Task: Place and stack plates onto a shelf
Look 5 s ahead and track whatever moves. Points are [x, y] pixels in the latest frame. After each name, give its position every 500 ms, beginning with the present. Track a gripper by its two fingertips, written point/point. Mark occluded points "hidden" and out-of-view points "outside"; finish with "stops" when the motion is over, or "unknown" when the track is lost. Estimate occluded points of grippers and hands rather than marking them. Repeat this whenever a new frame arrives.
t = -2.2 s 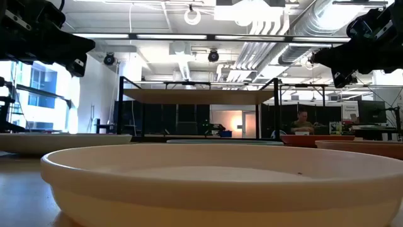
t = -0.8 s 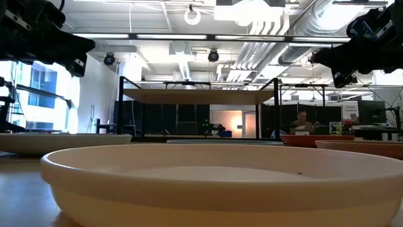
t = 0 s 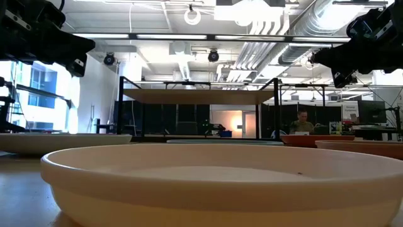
terracotta plate: [374, 151] [374, 151] [374, 151] [374, 151] [374, 151] [374, 151] [375, 151] [375, 143] [365, 99] [332, 49] [236, 24]
robot's right gripper: [314, 60]/[313, 60] [314, 60]/[314, 60] [317, 16]/[317, 17] [305, 33]/[306, 37] [370, 99]/[387, 105] [389, 139]/[402, 137] [390, 157]/[394, 154] [388, 145]/[388, 145] [354, 79]/[354, 79] [331, 0]/[331, 0] outside

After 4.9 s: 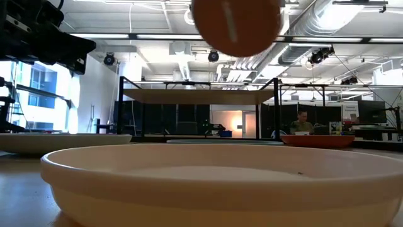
terracotta plate: [237, 15] [232, 59] [232, 82] [237, 86] stops
robot's left gripper: [96, 45]/[96, 45] [96, 45]/[96, 45] [96, 45]/[96, 45] [96, 45]/[96, 45] [96, 45]/[96, 45] [96, 45]/[96, 45] [94, 19]/[94, 19] outside outside [53, 46]/[50, 26] [11, 108]/outside
robot's right gripper: outside [226, 53]/[226, 53] [227, 79]/[227, 79] [229, 88]/[229, 88] [229, 86]/[229, 86] [231, 84]/[233, 83] [232, 19]/[238, 25] [281, 6]/[289, 20] [284, 10]/[290, 24] [285, 13]/[291, 26] [287, 18]/[294, 30]

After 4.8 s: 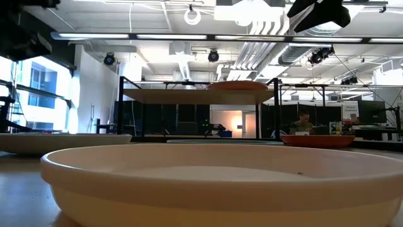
off-white plate: [57, 144] [57, 144] [57, 144] [80, 106] [104, 69] [140, 28] [172, 57] [171, 83] stops
robot's left gripper: outside outside outside [1, 151]/outside [5, 116]/[5, 116] [118, 8]/[118, 8] [155, 55]/[155, 55] [156, 80]/[156, 80] [159, 81]/[157, 81] [160, 55]/[157, 56] outside
robot's right gripper: [288, 18]/[295, 31] [286, 18]/[294, 30] [286, 18]/[293, 30] [286, 18]/[293, 30] [285, 18]/[293, 31] [286, 19]/[293, 31] [285, 19]/[293, 30] [285, 20]/[292, 30] [285, 20]/[292, 30] [275, 7]/[284, 21] [276, 18]/[286, 27]

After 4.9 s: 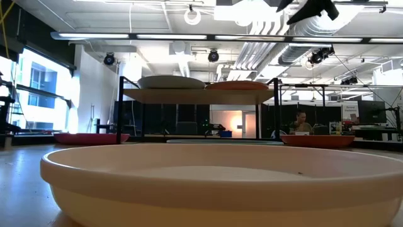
magenta plate: [92, 139] [92, 139] [92, 139] [92, 139] [92, 139] [92, 139] [92, 139] [92, 139] [92, 139] [92, 139] [79, 140]
robot's left gripper: outside [139, 3]/outside [94, 64]/[101, 63] [79, 73]/[83, 70] [75, 99]/[76, 98] [85, 105]/[86, 107] [83, 102]/[93, 105] [81, 117]/[81, 117] [71, 130]/[71, 130] [75, 138]/[75, 138] [65, 144]/[65, 144]
robot's right gripper: [276, 14]/[286, 24] [275, 20]/[285, 30] [268, 29]/[279, 39] [271, 31]/[281, 40] [276, 36]/[287, 44] stops

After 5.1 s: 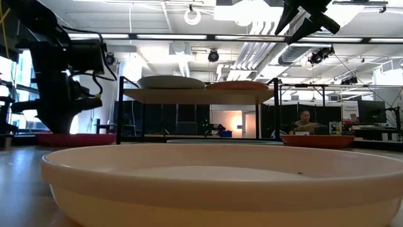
magenta plate: [76, 140] [76, 140] [76, 140] [73, 140] [76, 141] [78, 142] [78, 142] [79, 141] [81, 141] [82, 114] [82, 67]
robot's left gripper: [66, 143]/[66, 143] [73, 128]/[73, 128] [77, 132]/[77, 132] [72, 144]/[72, 144] [77, 146]/[77, 146] [106, 96]/[106, 96] [20, 102]/[30, 100] outside/[26, 129] [19, 147]/[44, 142] [29, 140]/[31, 140] [44, 80]/[44, 80]

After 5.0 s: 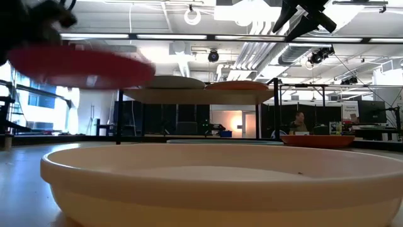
magenta plate: [82, 67] [145, 11] [173, 59] [178, 67] [172, 74] [170, 77] stops
robot's left gripper: [44, 80]/[44, 80] [123, 18]/[123, 18] [145, 70]/[145, 70] [150, 72]/[150, 72] [147, 74]/[148, 74] [145, 75]/[148, 74] [146, 40]/[153, 35] [143, 1]/outside outside stops
robot's right gripper: [273, 34]/[284, 41] [272, 32]/[283, 40] [272, 32]/[282, 40] [272, 32]/[282, 40] [272, 32]/[282, 40] [272, 32]/[283, 40] [274, 22]/[284, 30] [270, 7]/[277, 20] [253, 21]/[265, 37] [260, 123]/[280, 128] [264, 134]/[281, 136]

